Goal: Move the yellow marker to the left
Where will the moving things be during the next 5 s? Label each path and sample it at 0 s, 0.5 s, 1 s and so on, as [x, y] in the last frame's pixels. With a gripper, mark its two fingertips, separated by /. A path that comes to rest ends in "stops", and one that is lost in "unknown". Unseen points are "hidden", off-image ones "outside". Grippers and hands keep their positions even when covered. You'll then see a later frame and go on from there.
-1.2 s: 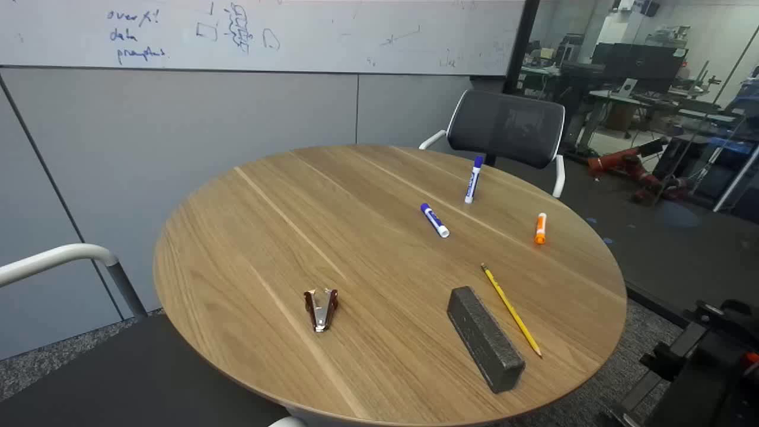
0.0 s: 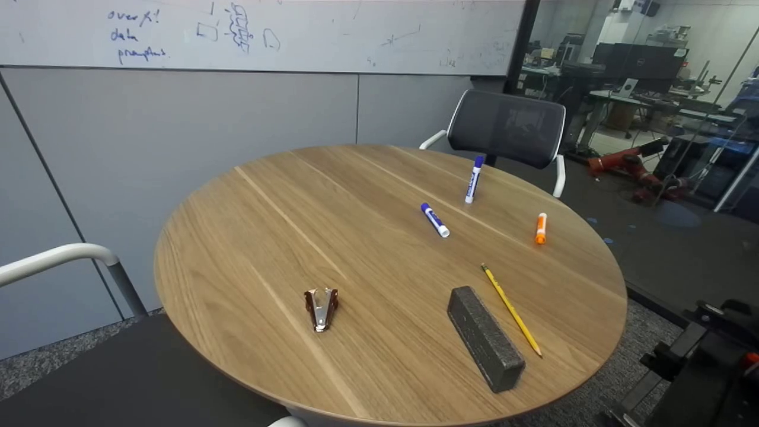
orange marker: [541, 229] [541, 229] [541, 229] [541, 229] [541, 229] [541, 229] [527, 209] [507, 178] [462, 159] [374, 181] [353, 217]
gripper: outside [705, 41]/[635, 52] [644, 145]/[588, 151] [605, 194]/[556, 194] [576, 210]/[532, 207] [561, 228]/[526, 226] [543, 226]/[532, 225] [536, 196]/[527, 196] [467, 148]/[457, 147] [364, 180]/[352, 179] [361, 211]/[350, 211]

